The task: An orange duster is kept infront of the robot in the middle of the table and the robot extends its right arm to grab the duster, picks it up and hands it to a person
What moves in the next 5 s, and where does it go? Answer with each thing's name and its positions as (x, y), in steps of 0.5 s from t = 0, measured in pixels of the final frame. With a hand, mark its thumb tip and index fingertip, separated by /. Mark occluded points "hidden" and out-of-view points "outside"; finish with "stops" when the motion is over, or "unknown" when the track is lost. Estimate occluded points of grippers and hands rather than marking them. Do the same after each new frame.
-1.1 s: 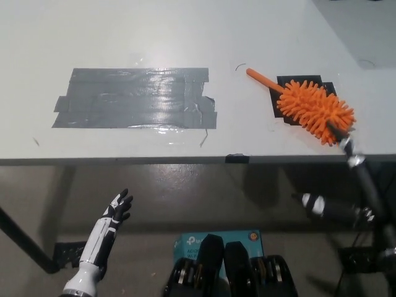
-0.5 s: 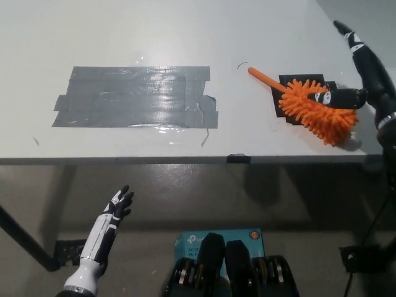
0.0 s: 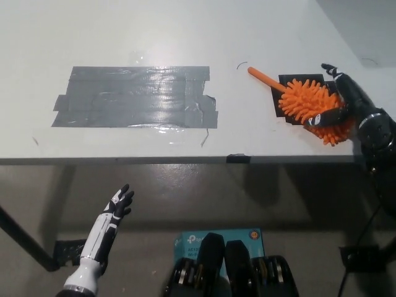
orange duster: (311, 107) (311, 107) (306, 101) (314, 92) (295, 78) (282, 61) (265, 65) (257, 65) (251, 38) hidden hidden
left robot hand: (119, 191)/(127, 185) (121, 189)/(129, 184) (123, 186)/(131, 180) (124, 183)/(132, 177) (125, 178)/(133, 172) (126, 172)/(134, 167) (126, 172)/(134, 167) (125, 170)/(133, 165) (125, 168)/(133, 163) stops
right robot hand: (305, 123)/(322, 65) (298, 127)/(321, 80) (315, 116)/(321, 78) (314, 106)/(324, 71) (299, 80)/(311, 59) (294, 61)/(309, 53) (282, 67)/(295, 67) (275, 80)/(280, 78) (271, 80)/(262, 82) (284, 94)/(271, 75) (308, 132)/(294, 124)

